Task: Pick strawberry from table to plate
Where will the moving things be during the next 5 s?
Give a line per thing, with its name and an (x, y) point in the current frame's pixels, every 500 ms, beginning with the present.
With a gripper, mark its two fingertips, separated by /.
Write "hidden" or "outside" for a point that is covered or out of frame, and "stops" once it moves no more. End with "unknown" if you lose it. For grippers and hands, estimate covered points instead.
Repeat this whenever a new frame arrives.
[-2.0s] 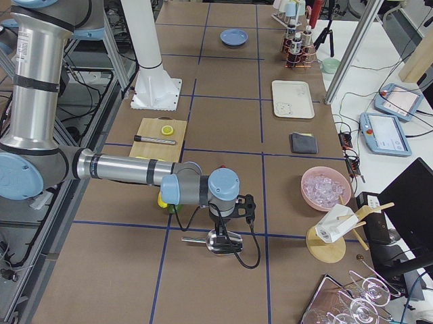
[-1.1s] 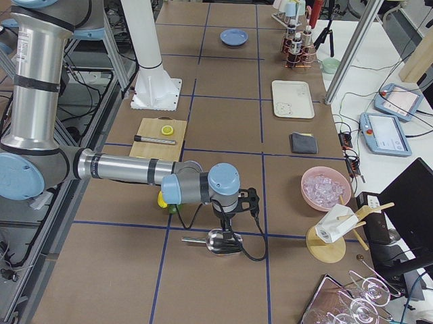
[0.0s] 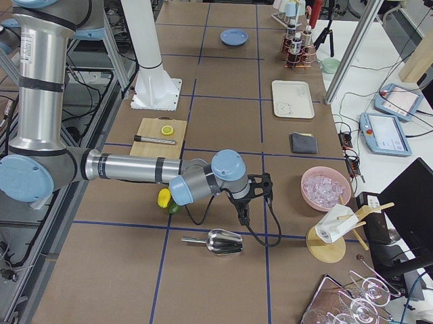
blue plate: (233, 37) (233, 37) (233, 37) (233, 37) (233, 37) (233, 38) (231, 44) (229, 63) (227, 82) (225, 94) (225, 95)
robot's left gripper: outside/(241, 2) (240, 12)/(234, 17) (235, 25)/(232, 29) (232, 31)/(230, 34) (231, 35)/(229, 37) (231, 37)/(230, 37) (233, 40)/(232, 40) (233, 64)/(233, 64) (227, 84)/(227, 85) (226, 88)/(226, 88) (226, 88)/(225, 89)

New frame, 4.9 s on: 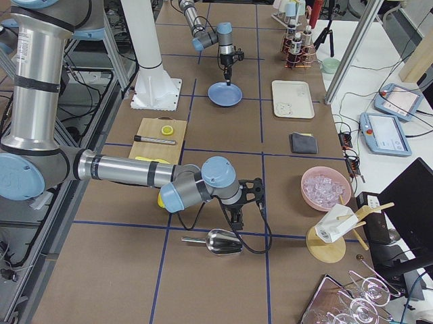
robot's left gripper: (226, 88)/(226, 88) (226, 87)/(224, 89) (234, 70)/(230, 75) (254, 32)/(249, 39) (251, 6)/(248, 11) outside/(237, 3) outside/(233, 2) stops
robot's right gripper: (239, 201)/(241, 224) (239, 201)/(241, 224) (243, 193)/(246, 216) (247, 177)/(253, 199) (243, 168)/(251, 189) (238, 148)/(245, 168) (235, 141)/(239, 158) (229, 152)/(232, 167) (225, 156)/(228, 171) (223, 157)/(225, 171) (223, 161)/(226, 175)

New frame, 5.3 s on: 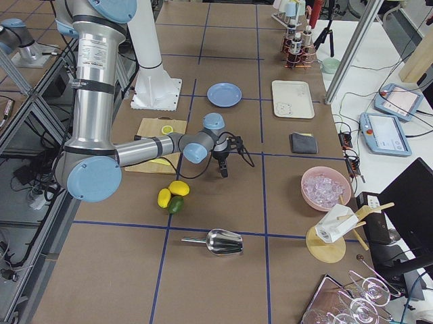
robot's right gripper: (223, 163)/(226, 177) (224, 166)/(226, 174) (228, 151)/(229, 156) (229, 108)/(230, 113) (228, 94)/(228, 97) (225, 95)/(225, 98) (225, 95)/(225, 98) (225, 96)/(225, 99) (226, 91)/(225, 98) (243, 86)/(243, 96) (265, 126)/(271, 140)

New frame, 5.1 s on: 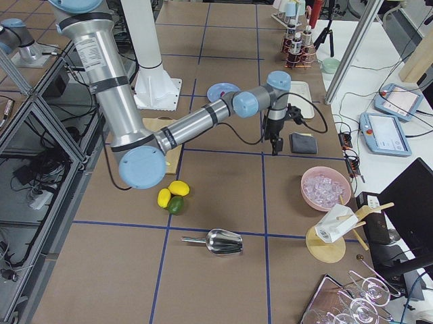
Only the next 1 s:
robot's right gripper: (266, 148)/(273, 162) (248, 210)/(248, 233) (242, 213)/(239, 238)

